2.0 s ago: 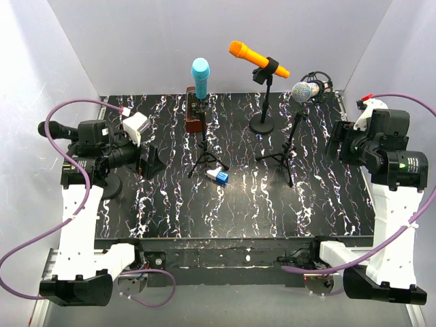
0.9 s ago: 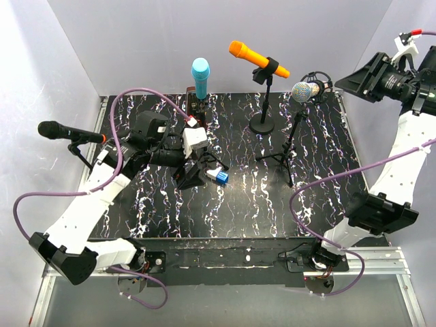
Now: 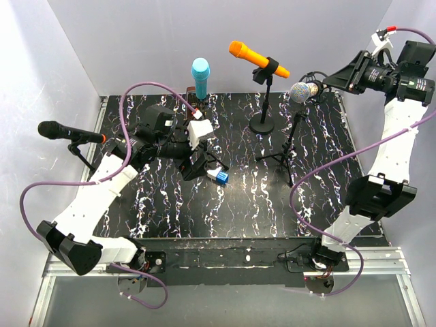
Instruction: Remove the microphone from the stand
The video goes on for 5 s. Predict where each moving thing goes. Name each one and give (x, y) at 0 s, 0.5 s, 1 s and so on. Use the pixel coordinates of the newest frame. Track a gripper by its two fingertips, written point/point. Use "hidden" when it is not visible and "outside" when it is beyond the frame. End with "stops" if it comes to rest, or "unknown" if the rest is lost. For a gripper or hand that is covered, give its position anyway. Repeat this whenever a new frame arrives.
glittery microphone with silver head: (309, 90) (304, 94) (297, 106) (291, 118) (287, 126) (289, 127) (289, 130) (289, 131) (282, 126) (263, 119) (230, 109)
black tripod stand with ring mount: (293, 132) (289, 134) (284, 145) (278, 156) (275, 163) (275, 165) stops
robot's left gripper: (199, 151)/(208, 173) (209, 144)/(217, 168) (230, 122)/(242, 147) (265, 122)/(276, 149) (270, 115)/(279, 134) (271, 118)/(278, 134) (272, 121)/(278, 138) (274, 121)/(279, 137) (265, 114)/(271, 131) (249, 107)/(255, 124) (217, 91)/(225, 111)
robot's right gripper: (325, 80)/(327, 81) (321, 89)/(321, 89) (306, 104)/(306, 104) (305, 117)/(305, 117) (305, 122)/(306, 122) (304, 135)/(319, 125) (290, 140)/(302, 117) (284, 139)/(293, 119) (285, 137)/(293, 118) (285, 136)/(293, 118) (281, 142)/(290, 120)

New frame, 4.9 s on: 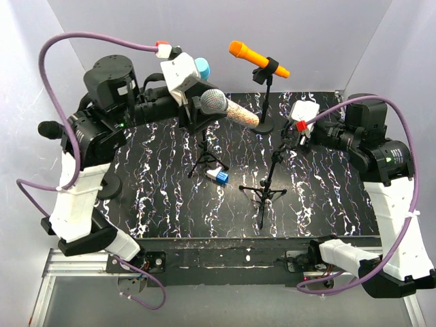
glittery microphone with silver head: (230, 108) (232, 112) (233, 116) (232, 120) (230, 137) (262, 107) (317, 107) (330, 163) (327, 194) stops
robot's left gripper: (220, 92)/(228, 112) (225, 97)/(232, 116) (230, 98)/(236, 116) (231, 95)/(236, 114) (225, 119)/(223, 141) (204, 89)/(218, 128) (196, 122)/(203, 159) (190, 154)/(193, 188) (189, 160)/(193, 192) (190, 160)/(193, 193) (196, 163)/(201, 193)
robot's right gripper: (282, 140)/(290, 120) (257, 145)/(263, 118) (230, 136)/(234, 115) (228, 132)/(229, 120) (234, 154)/(233, 143) (252, 123)/(254, 112) (320, 87)/(332, 85) (329, 169)/(339, 169) (321, 199)/(330, 198) (320, 186)/(339, 183) (327, 158)/(347, 153)

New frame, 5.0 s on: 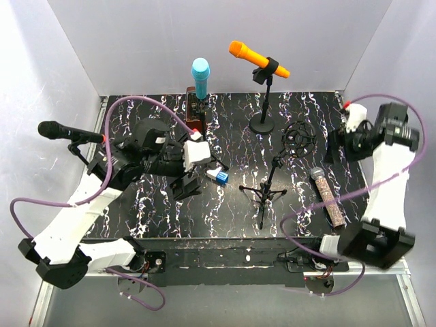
robot's left gripper: (197, 162)/(203, 192) (240, 141)/(238, 171) (274, 129)/(275, 156) (289, 138)/(290, 151) (292, 147)/(292, 148) (281, 144)/(282, 146) (274, 134)/(279, 152) (265, 136)/(268, 160) (258, 131)/(263, 156) (259, 133)/(263, 159) (259, 134)/(264, 160)
robot's right gripper: (325, 160)/(345, 154) (301, 178)/(317, 169) (295, 184)/(310, 174) (293, 190)/(307, 178) (292, 178)/(305, 169) (283, 170)/(295, 160) (283, 169)/(295, 160) (297, 157)/(312, 162) (296, 154)/(308, 162) (294, 156)/(300, 161) (291, 157)/(292, 157)

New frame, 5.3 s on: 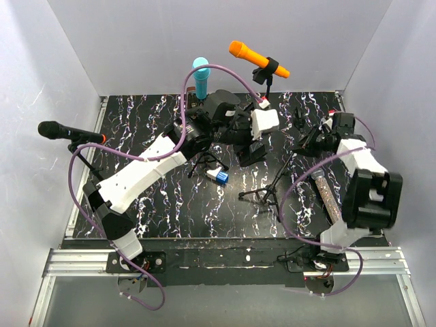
black tripod stand with ring mount: (280, 170) (267, 175) (263, 176) (262, 179) (262, 181) (260, 181) (259, 181) (259, 178) (259, 177) (257, 178) (254, 178)
robot's left gripper: (261, 132)/(267, 159) (264, 118)/(277, 145) (229, 92)/(246, 126) (247, 123)/(252, 156) (253, 133)/(252, 159) (253, 133)/(249, 156) (246, 135)/(242, 158) (245, 130)/(244, 153) (246, 130)/(245, 153) (245, 129)/(245, 152) (240, 130)/(240, 153)
robot's right gripper: (291, 150)/(291, 150) (262, 156)/(262, 156) (262, 160)/(262, 160) (264, 169)/(264, 169) (264, 181)/(268, 171) (271, 198)/(280, 181) (279, 171)/(284, 173) (272, 188)/(277, 192) (270, 184)/(273, 188) (271, 186)/(271, 186) (265, 191)/(267, 190)

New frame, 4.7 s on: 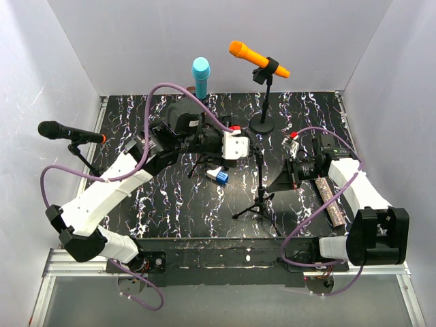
black tripod stand with ring mount: (255, 178) (253, 178) (252, 179) (249, 182) (248, 181) stops
robot's left gripper: (244, 130)/(243, 153) (238, 131)/(237, 154) (235, 130)/(235, 153) (233, 132)/(232, 154) (231, 130)/(230, 152) (233, 133)/(232, 155) (234, 135)/(232, 156) (234, 135)/(232, 157) (234, 136)/(232, 157) (229, 132)/(228, 152) (231, 140)/(229, 160)
robot's right gripper: (268, 189)/(268, 189) (263, 188)/(266, 187) (260, 188)/(261, 188) (258, 197)/(258, 195) (256, 191)/(257, 177) (265, 197)/(272, 179) (259, 186)/(266, 182) (256, 188)/(259, 186) (256, 191)/(256, 191) (252, 185)/(252, 184) (264, 197)/(268, 177)

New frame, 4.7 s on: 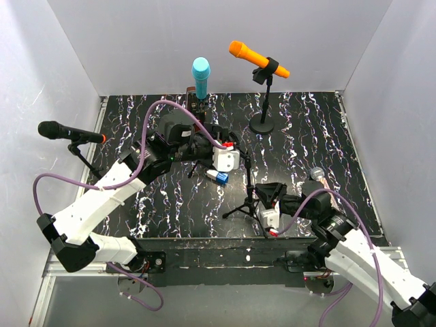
glittery microphone with silver head: (327, 197) (327, 197) (327, 197) (327, 197) (327, 197) (327, 197) (327, 197) (327, 197) (327, 197) (329, 196) (336, 194)
black tripod stand with ring mount: (246, 182) (245, 183) (244, 185) (244, 185) (244, 185) (243, 186) (240, 189) (240, 189) (248, 180) (279, 153) (298, 135)
robot's left gripper: (231, 133)/(230, 153) (231, 141)/(229, 160) (232, 141)/(230, 161) (232, 141)/(230, 160) (232, 141)/(230, 161) (234, 141)/(231, 173) (229, 146)/(226, 179) (208, 143)/(207, 176) (187, 136)/(195, 168) (184, 171)/(195, 199) (172, 158)/(190, 177)
robot's right gripper: (255, 192)/(255, 186) (263, 196)/(270, 178) (256, 189)/(261, 185) (255, 188)/(260, 185) (258, 194)/(263, 192) (258, 191)/(262, 185) (251, 205)/(253, 192) (244, 194)/(250, 181) (246, 183)/(248, 181) (282, 152)/(285, 150) (302, 133)/(306, 132)

